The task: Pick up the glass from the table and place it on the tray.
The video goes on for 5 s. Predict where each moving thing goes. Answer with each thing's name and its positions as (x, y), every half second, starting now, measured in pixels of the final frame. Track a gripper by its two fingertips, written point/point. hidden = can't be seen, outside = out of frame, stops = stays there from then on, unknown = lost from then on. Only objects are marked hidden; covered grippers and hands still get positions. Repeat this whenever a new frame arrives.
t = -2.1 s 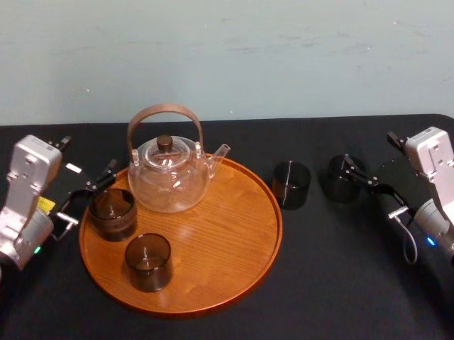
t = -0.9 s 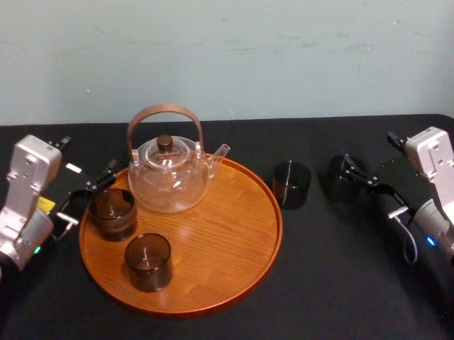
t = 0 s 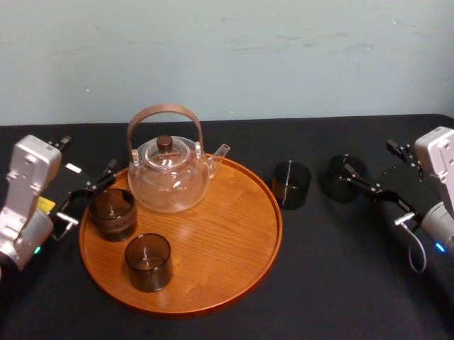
robot's right gripper: (349, 164)/(388, 143) (351, 176)/(390, 158) (350, 189)/(388, 174) (348, 195)/(386, 181) (345, 195)/(382, 180) (339, 189)/(375, 175) (337, 181)/(373, 169) (332, 174)/(368, 162) (328, 171)/(363, 160) stops

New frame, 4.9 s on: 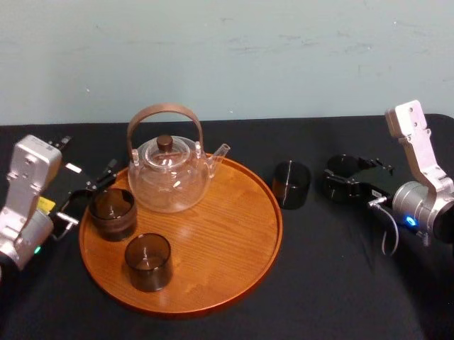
smoky glass cup: (343, 178) (348, 177) (353, 176) (368, 192) (348, 210) (324, 207) (301, 205) (280, 201) (265, 195) (251, 188) (245, 189)
robot's right gripper: (329, 171)/(360, 161) (329, 171)/(361, 160) (340, 169)/(372, 158) (354, 189)/(385, 172) (334, 210)/(362, 187) (304, 217)/(330, 190) (281, 217)/(306, 188) (263, 204)/(288, 175) (249, 191)/(273, 163) (234, 185)/(258, 159) (232, 191)/(255, 166)

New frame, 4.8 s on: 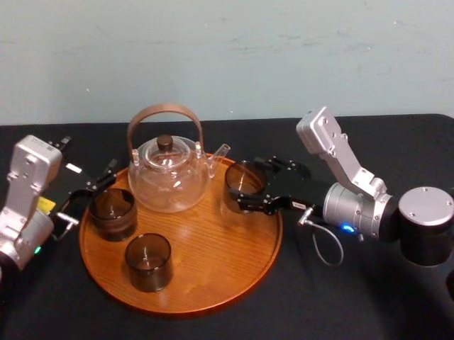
smoky glass cup: (245, 187) (244, 192) (243, 196) (244, 198) stops
robot's right gripper: (231, 188)/(255, 162) (231, 192)/(254, 168) (230, 196)/(253, 172) (231, 199)/(254, 175) (230, 200)/(256, 174) (230, 200)/(256, 173) (242, 201)/(268, 174) (275, 208)/(301, 178) (306, 192)/(336, 168) (314, 185)/(346, 169) (306, 185)/(338, 170)

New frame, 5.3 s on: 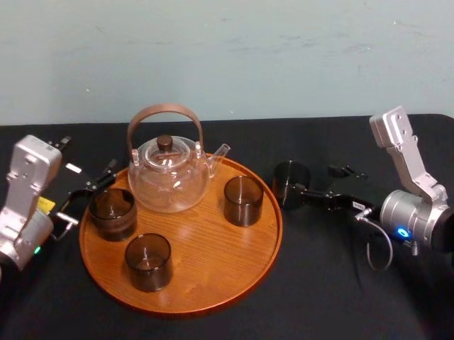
smoky glass cup: (291, 185) (291, 185) (291, 185) (291, 185) (291, 185) (291, 185) (291, 185) (290, 185) (291, 184) (300, 183) (316, 200)
robot's right gripper: (298, 185)/(329, 169) (290, 184)/(321, 167) (282, 184)/(313, 166) (279, 180)/(309, 163) (274, 181)/(303, 164) (273, 183)/(303, 166) (274, 183)/(304, 166) (275, 182)/(302, 166) (275, 181)/(302, 166) (285, 179)/(312, 163) (304, 199)/(331, 178)

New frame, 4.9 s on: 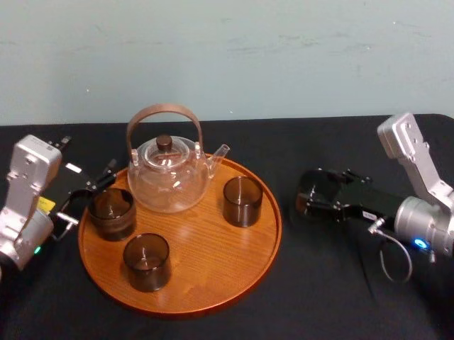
smoky glass cup: (317, 195) (314, 218) (286, 231) (253, 246) (228, 250) (218, 249) (216, 249) (217, 253) stops
robot's right gripper: (302, 194)/(329, 174) (303, 221)/(328, 195) (271, 237)/(293, 206) (236, 251)/(256, 217) (212, 258)/(231, 223) (201, 255)/(221, 221) (201, 255)/(220, 223) (202, 259)/(222, 227) (203, 259)/(222, 227) (202, 261)/(223, 226) (215, 261)/(236, 225)

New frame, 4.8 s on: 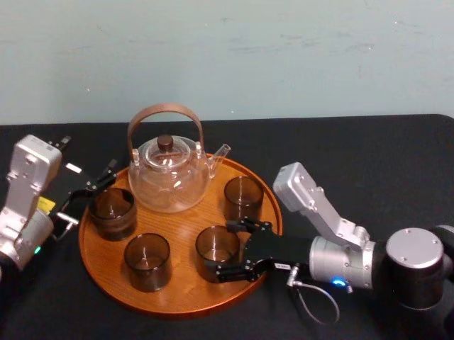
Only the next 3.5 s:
robot's right gripper: (206, 261)/(227, 226) (238, 260)/(259, 223) (289, 218)/(316, 187) (315, 170)/(352, 152) (319, 167)/(357, 152) stops

